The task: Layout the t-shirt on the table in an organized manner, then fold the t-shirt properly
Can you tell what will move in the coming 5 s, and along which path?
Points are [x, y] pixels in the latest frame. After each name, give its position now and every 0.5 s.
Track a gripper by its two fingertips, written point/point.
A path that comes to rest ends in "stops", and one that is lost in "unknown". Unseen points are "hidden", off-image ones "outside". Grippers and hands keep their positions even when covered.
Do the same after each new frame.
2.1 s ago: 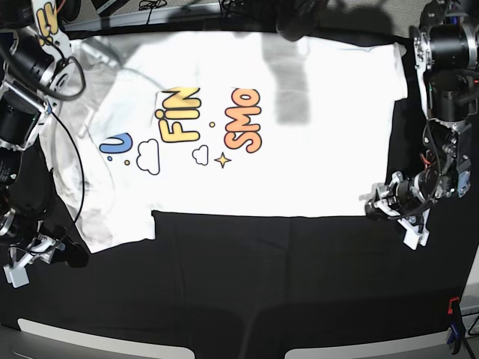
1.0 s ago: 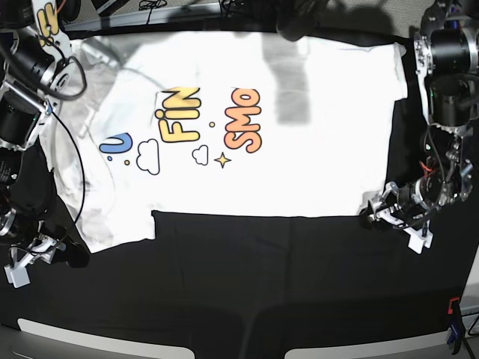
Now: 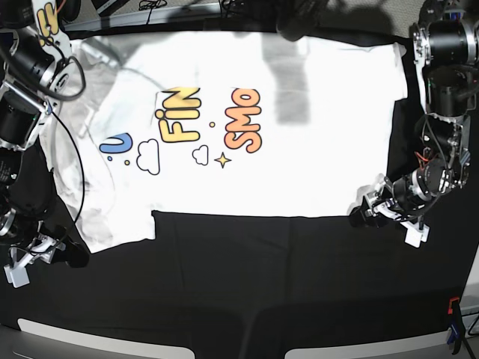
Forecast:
robot's left gripper: [364, 209]/[346, 215] [353, 209]/[335, 214] [346, 216]/[346, 216] stops
robot's right gripper: [80, 263]/[69, 258] [80, 263]/[69, 258] [79, 260]/[68, 256] [72, 272]/[61, 267] [67, 255]/[53, 251] [86, 263]/[69, 262] [97, 239]/[76, 241] [83, 225]/[62, 224] [87, 213]/[67, 211] [84, 214]/[83, 214] [80, 219]/[80, 219]

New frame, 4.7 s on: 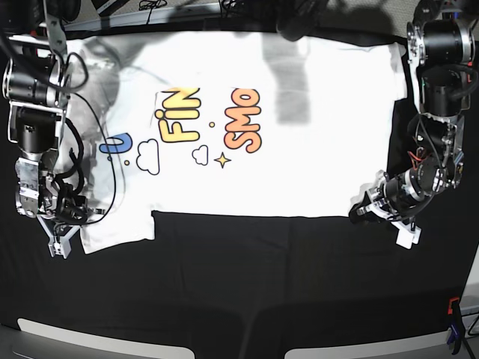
white printed t-shirt: [216, 129] [216, 129] [216, 129] [216, 129] [218, 113] [218, 105] [219, 99] stops
robot's left gripper: [346, 214]/[345, 214] [346, 214]/[345, 214] [347, 216]/[347, 216] [356, 204]/[355, 204] [374, 164]/[373, 163] [376, 153]/[375, 153] [370, 146]/[369, 145] stops
robot's right gripper: [82, 214]/[82, 214] [79, 223]/[79, 223] [88, 234]/[87, 234] [81, 217]/[80, 217] [55, 173]/[55, 173] [53, 159]/[53, 159] [62, 147]/[51, 150] [65, 151]/[45, 156] [51, 165]/[33, 159] [69, 157]/[52, 155] [78, 159]/[61, 159]

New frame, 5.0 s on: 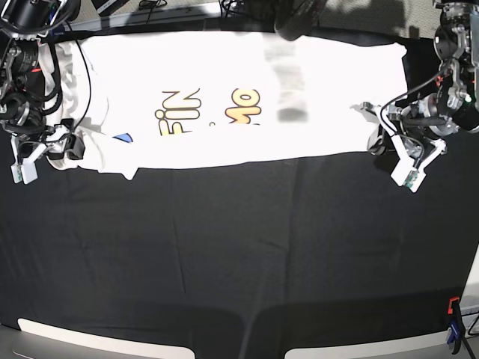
white printed t-shirt: [219, 99] [219, 99] [219, 99] [219, 99] [219, 99] [219, 99] [219, 99] [219, 98] [217, 95] [216, 90] [216, 88]
robot's left gripper: [370, 147]/[369, 147] [367, 147]/[366, 147] [366, 147]/[365, 147] [366, 147]/[365, 147] [366, 147]/[365, 147] [366, 147]/[365, 147] [366, 147]/[365, 147] [363, 157]/[362, 156] [365, 111]/[363, 110] [364, 98]/[363, 98] [383, 95]/[372, 86]
robot's right gripper: [78, 159]/[61, 159] [77, 175]/[59, 177] [64, 164]/[44, 165] [83, 153]/[65, 152] [92, 138]/[76, 137] [88, 135]/[75, 136] [83, 136]/[77, 137] [85, 142]/[85, 143] [59, 102]/[59, 102] [33, 95]/[32, 95] [31, 94]/[31, 94]

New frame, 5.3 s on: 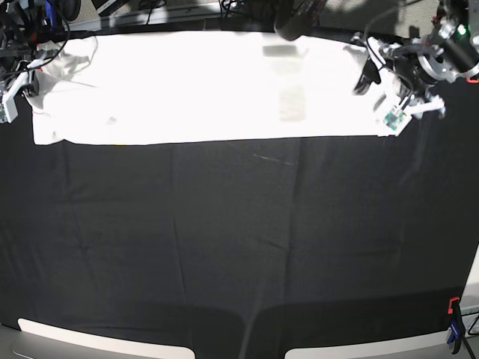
robot's left gripper: [372, 103]/[355, 89] [363, 121]/[345, 109] [364, 124]/[346, 113] [390, 136]/[372, 131] [424, 122]/[403, 120] [426, 132]/[395, 123] [422, 143]/[393, 139] [416, 123]/[396, 124] [401, 91]/[383, 93] [386, 81]/[372, 84] [369, 80]/[355, 80]
robot's right gripper: [29, 93]/[28, 93] [28, 89]/[28, 89] [34, 86]/[17, 91] [54, 129]/[37, 134] [55, 126]/[39, 130] [56, 124]/[39, 128] [56, 123]/[40, 127] [69, 112]/[53, 117] [73, 110]/[57, 114] stops

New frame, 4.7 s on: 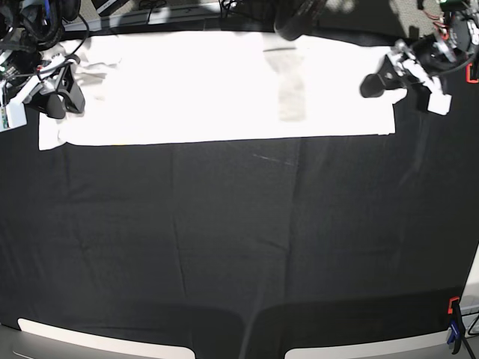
white printed t-shirt: [217, 88] [217, 92] [216, 96] [235, 110] [250, 121] [232, 115] [223, 112] [219, 111] stops
robot's left gripper: [374, 83]/[360, 84] [365, 77]/[360, 77] [370, 106]/[368, 106] [406, 160]/[404, 160] [409, 172]/[407, 172] [323, 143]/[321, 143] [294, 146]/[293, 144] [282, 133]/[280, 132] [268, 132]/[262, 127] [273, 134]/[261, 124] [272, 139]/[259, 127]

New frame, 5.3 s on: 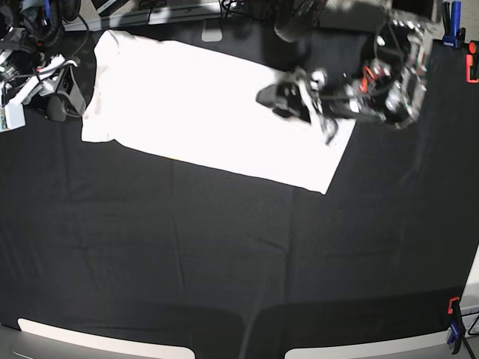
white printed t-shirt: [217, 111] [217, 111] [217, 111] [217, 111] [217, 111] [217, 111] [215, 110] [182, 117] [138, 132] [137, 135] [167, 139]
robot's left gripper: [272, 104]/[258, 93] [250, 92]/[237, 82] [240, 128]/[226, 110] stops
robot's right gripper: [73, 113]/[57, 117] [78, 112]/[51, 119] [79, 125]/[51, 132] [86, 91]/[69, 88] [112, 80]/[99, 75] [149, 87]/[136, 82] [154, 87]/[151, 86] [85, 111]/[83, 111] [58, 150]/[57, 150] [63, 158]/[61, 158] [134, 167]/[132, 168]

